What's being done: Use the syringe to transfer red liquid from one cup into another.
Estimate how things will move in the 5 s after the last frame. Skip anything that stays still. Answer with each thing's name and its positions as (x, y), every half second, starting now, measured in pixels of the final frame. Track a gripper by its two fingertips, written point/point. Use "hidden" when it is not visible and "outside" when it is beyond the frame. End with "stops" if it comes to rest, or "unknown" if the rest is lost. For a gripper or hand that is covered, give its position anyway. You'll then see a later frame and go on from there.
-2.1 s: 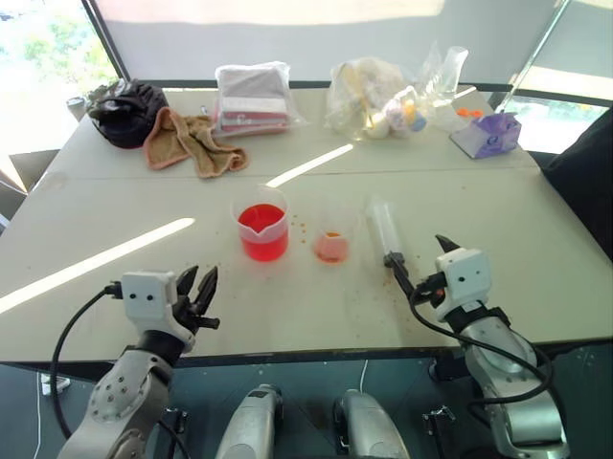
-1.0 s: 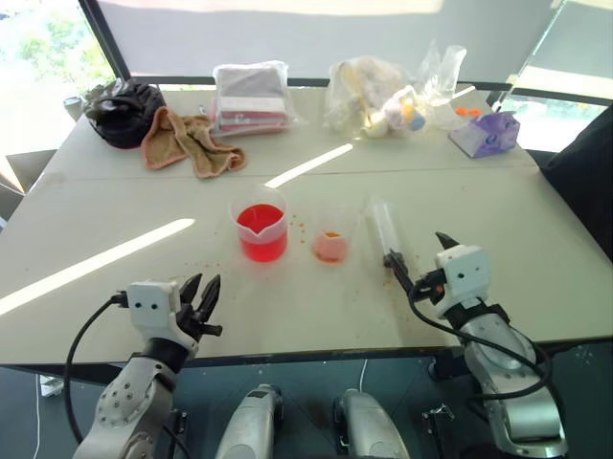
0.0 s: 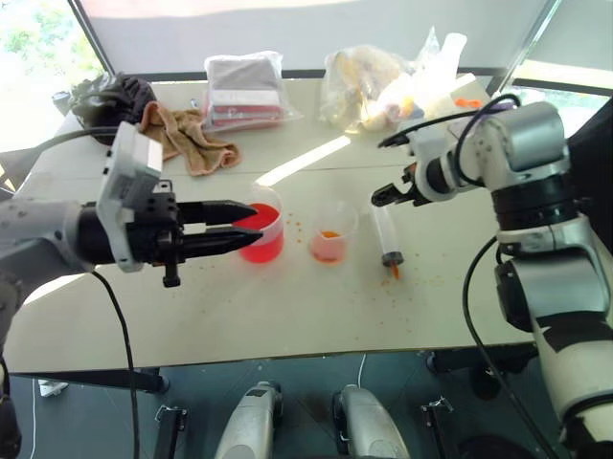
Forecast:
clear plastic syringe with orange tip: (386, 230) (389, 194) (392, 148) (291, 72) (235, 120) (226, 165) (232, 175) (238, 184) (241, 185) (243, 178) (243, 176)
left gripper: (258, 211)/(263, 234) (250, 199)/(256, 220) (236, 185)/(243, 204) (201, 130)/(209, 146) (191, 122)/(200, 138) (199, 131)/(208, 147) (216, 138)/(225, 153) (233, 145)/(241, 158) (243, 145)/(248, 152) (246, 136)/(251, 140) (247, 132)/(252, 135)
right gripper: (372, 201)/(402, 179) (370, 173)/(399, 157) (375, 131)/(403, 121) (264, 48)/(309, 41) (212, 113)/(252, 99) (208, 173)/(239, 154) (214, 181)/(243, 163) (219, 189)/(247, 171) (223, 189)/(251, 172) (226, 184)/(255, 169) (227, 186)/(256, 172)

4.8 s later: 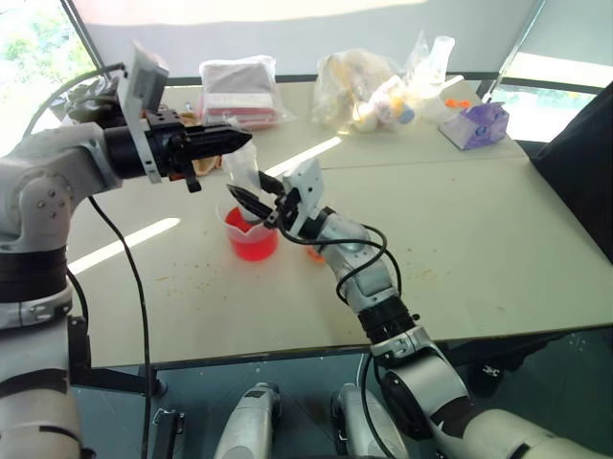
clear plastic syringe with orange tip: (243, 176) (243, 177) (236, 176) (237, 138) (293, 126) (332, 134) (329, 142) (330, 144) (334, 154) (334, 160) (336, 162)
left gripper: (247, 133)/(252, 136) (246, 131)/(251, 134) (234, 127)/(246, 145) (178, 134)/(195, 149) (218, 113)/(235, 129) (273, 81)/(288, 97) (305, 53)/(320, 69) (312, 67)/(323, 84) (326, 88)/(329, 99) (327, 106)/(330, 114) (328, 112)/(333, 125)
right gripper: (227, 185)/(256, 171) (227, 188)/(256, 174) (221, 189)/(250, 174) (222, 156)/(254, 140) (274, 142)/(309, 128) (311, 145)/(347, 133) (308, 154)/(342, 142) (309, 155)/(344, 144) (315, 160)/(349, 149) (314, 163)/(348, 152) (315, 165)/(349, 154)

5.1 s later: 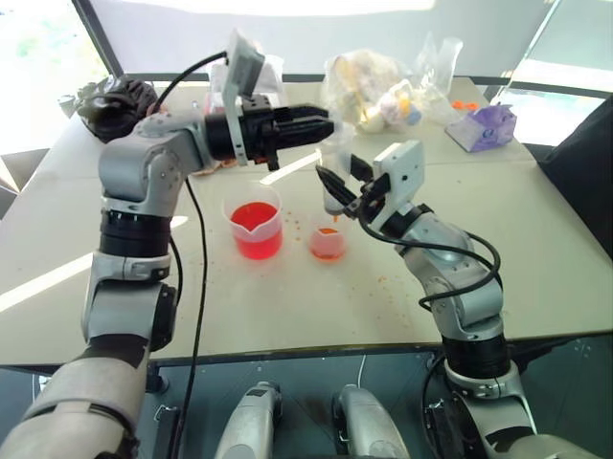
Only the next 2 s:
clear plastic syringe with orange tip: (336, 163) (356, 178) (376, 193) (387, 216) (383, 228)
left gripper: (329, 113)/(334, 127) (307, 141)/(314, 158) (285, 169)/(295, 189) (267, 190)/(279, 213) (263, 195)/(275, 218)
right gripper: (316, 165)/(350, 154) (337, 178)/(366, 166) (358, 191)/(382, 178) (369, 213)/(389, 197) (361, 226)/(388, 203)

